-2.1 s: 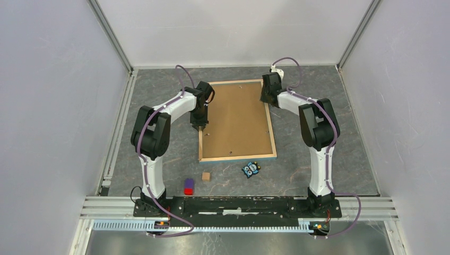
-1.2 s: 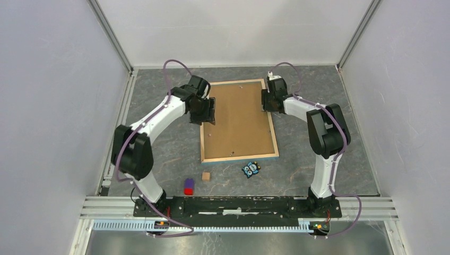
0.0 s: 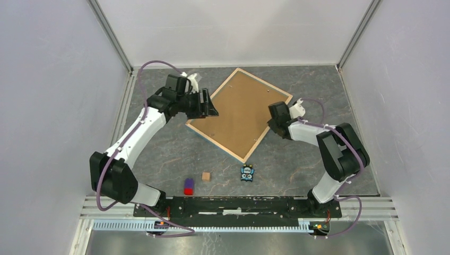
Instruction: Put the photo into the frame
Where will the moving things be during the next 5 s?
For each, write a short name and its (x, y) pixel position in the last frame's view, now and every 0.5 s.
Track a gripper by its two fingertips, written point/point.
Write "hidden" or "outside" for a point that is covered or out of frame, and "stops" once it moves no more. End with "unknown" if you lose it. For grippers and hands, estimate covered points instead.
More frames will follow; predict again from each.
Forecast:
wooden picture frame: (240, 113) (234, 113) (231, 113) (232, 113) (238, 114) (237, 118) stops
robot's left gripper: (206, 116)/(218, 114) (196, 118)/(210, 113) (194, 122)/(210, 116) (199, 148)/(212, 138) (207, 139)/(209, 138) (191, 135)/(193, 135) stops
robot's right gripper: (272, 124)/(272, 124) (254, 127)/(264, 139) (263, 107)/(283, 109) (276, 86)/(298, 87) (284, 92)/(305, 92) (278, 95)/(296, 97) (271, 118)/(288, 123) (274, 120)/(289, 126) (273, 119)/(289, 124) (274, 118)/(286, 122) (275, 119)/(284, 121)

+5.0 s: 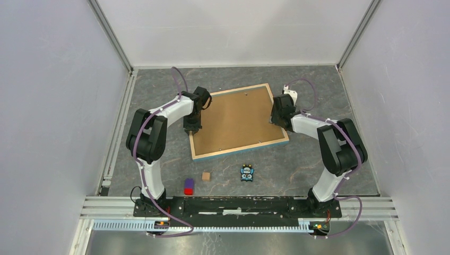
robot's right gripper: (275, 119)/(284, 121) (277, 119)/(283, 120) (277, 119)/(282, 119) (275, 117)/(280, 117) (274, 117)/(282, 116) (276, 117)/(279, 117) (275, 116)/(280, 115) (273, 116)/(280, 115) (272, 113)/(276, 113) stops

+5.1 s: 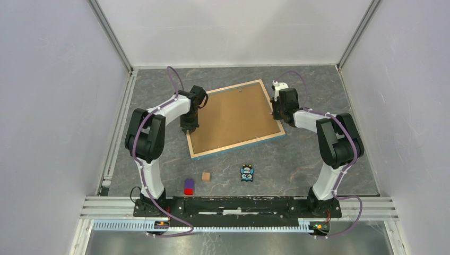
wooden picture frame: (231, 117) (231, 117) (231, 117) (233, 116) (241, 114) (237, 114) (232, 114) (235, 115) (232, 117) (229, 117) (228, 116)
robot's left gripper: (187, 133)/(189, 133) (187, 133)/(189, 133) (187, 133)/(189, 133) (185, 131)/(196, 131) (191, 121)/(208, 119) (206, 146)/(218, 136) (218, 150)/(226, 139) (222, 141)/(223, 140) (201, 138)/(201, 137) (196, 130)/(197, 129) (196, 130)/(197, 129)
robot's right gripper: (274, 114)/(275, 113) (272, 118)/(280, 116) (270, 117)/(278, 116) (277, 117)/(277, 117) (284, 130)/(284, 130) (257, 139)/(266, 143) (269, 131)/(282, 133) (279, 125)/(293, 126) (270, 101)/(286, 102) (266, 119)/(281, 120) (262, 122)/(276, 124)

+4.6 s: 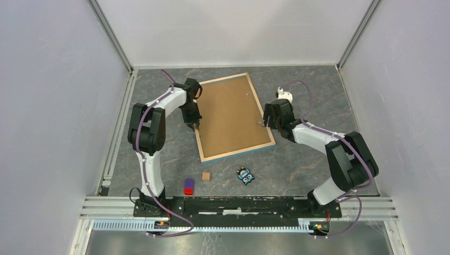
robot's right gripper: (265, 120)/(279, 121) (261, 121)/(275, 123) (261, 118)/(275, 121) (257, 120)/(270, 122) (261, 121)/(267, 121) (261, 124)/(272, 124) (257, 121)/(269, 120) stops

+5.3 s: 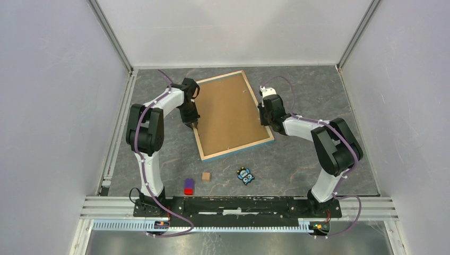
wooden picture frame: (227, 114) (227, 114) (227, 114) (227, 113) (226, 113) (226, 112) (228, 111) (236, 111) (238, 116) (238, 120) (239, 122)
robot's left gripper: (195, 129)/(196, 129) (195, 129)/(196, 129) (195, 129)/(196, 129) (195, 129)/(196, 128) (195, 128)/(196, 128) (195, 128)/(196, 128) (196, 124)/(210, 119) (202, 117)/(217, 112) (198, 117)/(213, 111) (201, 112)/(214, 106) (201, 122)/(210, 118)
robot's right gripper: (262, 118)/(265, 117) (261, 115)/(262, 114) (260, 119)/(268, 117) (263, 118)/(265, 117) (260, 117)/(265, 115) (262, 121)/(267, 120) (270, 123)/(270, 123) (267, 136)/(268, 136) (268, 139)/(269, 139) (267, 124)/(283, 124) (266, 98)/(282, 101)

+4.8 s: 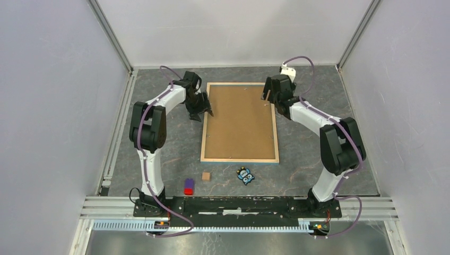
robot's right gripper: (266, 93)/(282, 97) (266, 105)/(280, 108) (265, 105)/(278, 108) (265, 102)/(276, 105) (267, 103)/(274, 104) (269, 103)/(274, 104) (268, 103)/(272, 103) (267, 103)/(270, 102) (266, 104)/(272, 102) (269, 101)/(269, 101) (267, 109)/(275, 108)

